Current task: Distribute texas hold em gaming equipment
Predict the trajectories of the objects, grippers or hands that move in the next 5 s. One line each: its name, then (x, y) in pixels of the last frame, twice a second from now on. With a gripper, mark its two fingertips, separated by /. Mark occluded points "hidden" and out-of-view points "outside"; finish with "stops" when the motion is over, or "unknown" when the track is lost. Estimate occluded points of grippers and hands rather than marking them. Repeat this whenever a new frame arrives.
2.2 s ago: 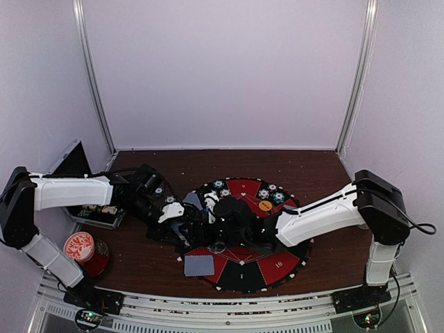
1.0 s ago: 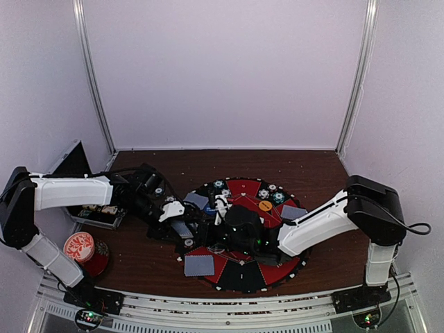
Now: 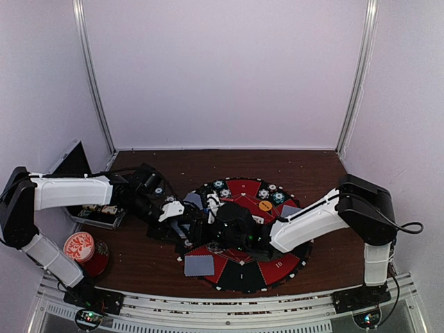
blue-backed playing card: (181, 228) (184, 226) (189, 225) (211, 215) (253, 198) (256, 226) (259, 228) (261, 230) (264, 232) stops
right gripper: (179, 223)/(187, 237) (189, 222)/(195, 233) (197, 222)/(201, 229) (216, 211)/(219, 216) (255, 193)/(258, 197) (256, 219)/(259, 223) (258, 221)/(261, 224) (260, 222)/(263, 226) (262, 223)/(266, 227) (257, 220)/(264, 228) (244, 214)/(257, 230)

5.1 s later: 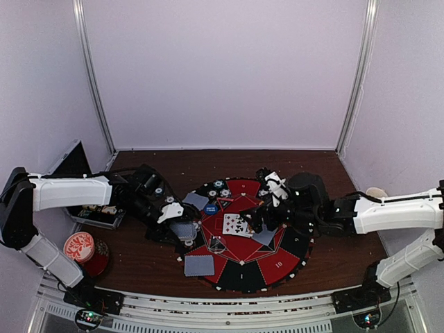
blue-backed playing card: (183, 230) (183, 230) (182, 230) (179, 229) (180, 231) (181, 228) (183, 226) (186, 225) (211, 215) (255, 208) (270, 231)
right gripper: (241, 213)/(255, 231) (202, 229)/(211, 247) (191, 223)/(199, 240) (180, 224)/(191, 242) (179, 229)/(190, 245) (176, 229)/(183, 242) (187, 223)/(193, 234) (194, 221)/(198, 229) (219, 211)/(222, 216) (260, 204)/(263, 208) (271, 225)/(274, 229)

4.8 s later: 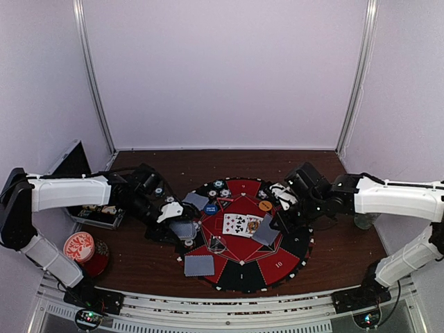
blue-backed playing card: (269, 228) (271, 236) (274, 234) (276, 233) (278, 233) (280, 232) (280, 232) hidden hidden (280, 232) (280, 232)
right gripper: (271, 223)/(274, 226) (272, 228)/(275, 232) (276, 225)/(279, 230) (277, 223)/(281, 230) (277, 221)/(283, 230) (277, 221)/(284, 233) (270, 238)/(277, 254) (269, 243)/(274, 258) (272, 240)/(281, 255) (277, 238)/(285, 254) (279, 235)/(287, 250)

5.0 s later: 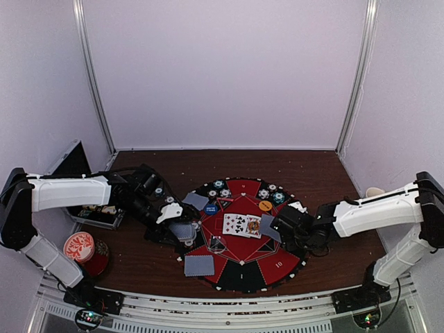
deck of blue-backed cards: (182, 232) (182, 232) (182, 232) (183, 231) (182, 228) (181, 223) (204, 233) (248, 255) (266, 266) (267, 271) (263, 275)
left gripper: (178, 243)/(189, 223) (178, 243)/(189, 223) (178, 243)/(189, 223) (178, 243)/(190, 223) (177, 239)/(188, 220) (176, 235)/(186, 215) (197, 245)/(210, 226) (239, 266)/(256, 248) (254, 277)/(273, 260) (257, 283)/(277, 264) (255, 289)/(280, 264)
right gripper: (279, 235)/(287, 250) (280, 228)/(290, 245) (280, 221)/(292, 240) (279, 216)/(290, 235) (289, 211)/(293, 228) (293, 214)/(297, 233) (297, 216)/(299, 235) (306, 211)/(307, 229) (308, 209)/(308, 227) stops

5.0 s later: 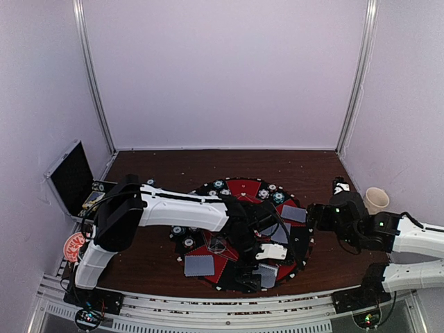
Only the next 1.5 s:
left gripper: (255, 289)/(280, 264) (236, 223)/(257, 198) (130, 188)/(142, 172) (111, 210)/(124, 185)

